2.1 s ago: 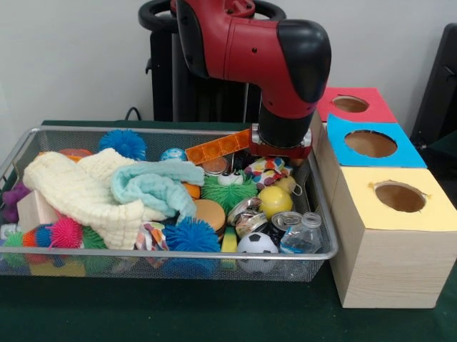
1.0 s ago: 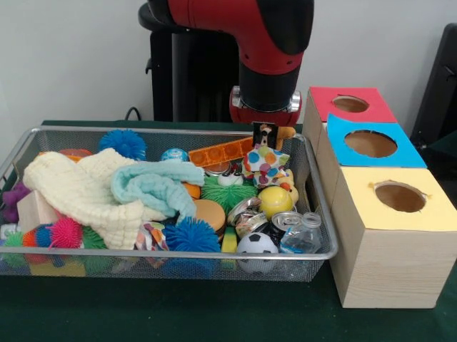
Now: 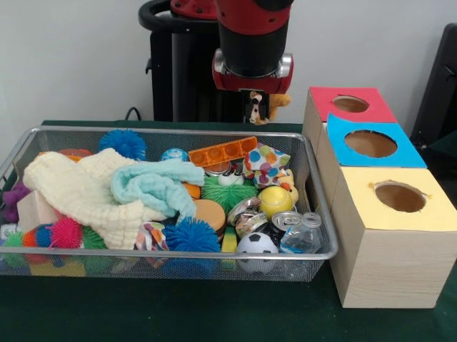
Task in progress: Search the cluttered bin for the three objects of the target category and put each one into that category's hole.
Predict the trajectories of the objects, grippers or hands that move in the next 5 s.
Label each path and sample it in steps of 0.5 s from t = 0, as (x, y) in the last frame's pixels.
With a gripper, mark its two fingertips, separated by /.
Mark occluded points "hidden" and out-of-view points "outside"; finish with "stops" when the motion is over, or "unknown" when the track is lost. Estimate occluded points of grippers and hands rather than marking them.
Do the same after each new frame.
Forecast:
brown plush monkey: (264, 106) (287, 84) (340, 53) (373, 40) (373, 52) (363, 59) (357, 65) (348, 77) (333, 86) stops
gripper: (252, 116)/(249, 116) (267, 99)/(265, 99) (330, 66)/(327, 66) (364, 56)/(361, 56) (359, 69)/(357, 69) (348, 73)/(346, 73) (344, 79)/(342, 79) (333, 93)/(330, 93) (319, 99)/(317, 99) (318, 95)/(316, 95) (320, 95)/(318, 94)

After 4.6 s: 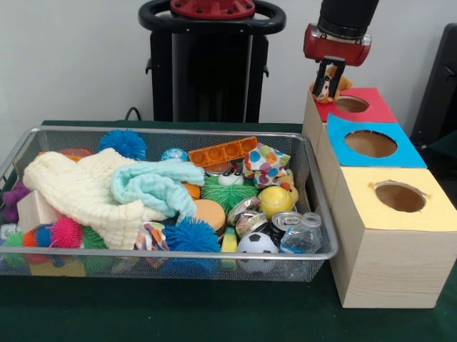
brown plush monkey: (331, 84) (333, 85) (350, 87) (357, 91) (359, 93) (359, 93) (359, 94) (358, 96) (357, 96) (356, 98) hidden
gripper: (319, 95)/(316, 94) (323, 95)/(321, 95) (341, 98)/(338, 98) (348, 102)/(346, 102) (356, 104)/(334, 102) (356, 104)/(334, 102) (357, 103)/(335, 101) (345, 101)/(344, 101) (343, 100)/(342, 100) (355, 98)/(334, 95) (357, 90)/(332, 88)

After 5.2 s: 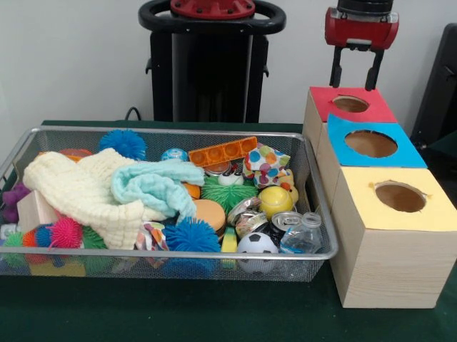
gripper: (358, 88)/(333, 86) (362, 84)/(336, 82) (342, 87)/(315, 84) (307, 101)/(277, 96) (288, 131)/(256, 125) (262, 171)/(232, 164) (259, 185)/(230, 178) (274, 189)/(246, 183) (282, 190)/(253, 184) (290, 189)/(261, 184) (300, 190)/(272, 185)

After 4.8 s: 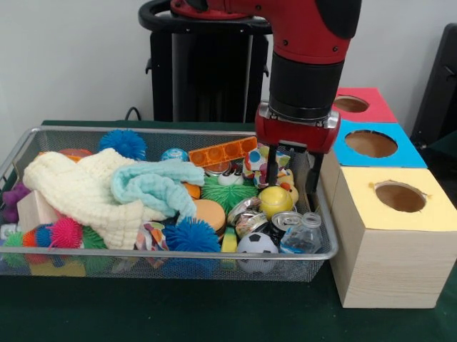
polka dot cloth: (265, 165) (265, 165) (265, 165) (266, 166) (265, 166) (266, 165) (274, 166) stops
gripper: (297, 189)/(269, 184) (297, 191)/(269, 187) (290, 192)/(263, 187) (288, 192)/(262, 187) (275, 187)/(250, 183) (267, 180)/(243, 175) (280, 176)/(256, 173) (290, 174)/(267, 172) (289, 178)/(266, 177) (275, 177)/(275, 177) (275, 176)/(275, 176)

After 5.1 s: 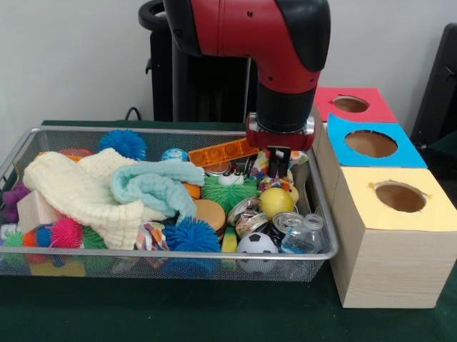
polka dot cloth: (276, 167) (239, 173) (207, 177) (233, 208) (243, 220) stops
gripper: (274, 176)/(274, 176) (234, 176)/(234, 176) (185, 190)/(157, 185) (178, 195)/(149, 190) (207, 181)/(177, 178) (218, 162)/(187, 159) (248, 162)/(218, 161) (279, 171)/(250, 171) (305, 181)/(277, 182) (312, 181)/(285, 182) (299, 181)/(272, 181)

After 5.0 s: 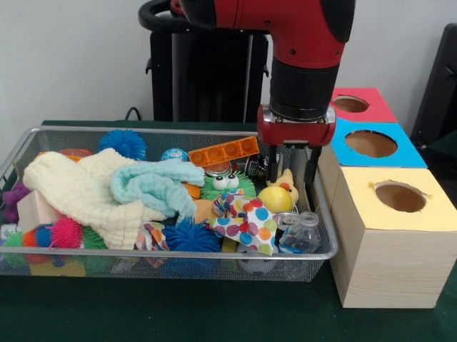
gripper: (301, 180)/(275, 181) (291, 180)/(265, 180) (286, 177)/(261, 176) (289, 175)/(265, 175) (288, 183)/(265, 183) (281, 188)/(258, 187) (275, 190)/(253, 189) (263, 192)/(240, 191) (267, 192)/(245, 193) (279, 190)/(256, 191) (280, 189)/(257, 191)

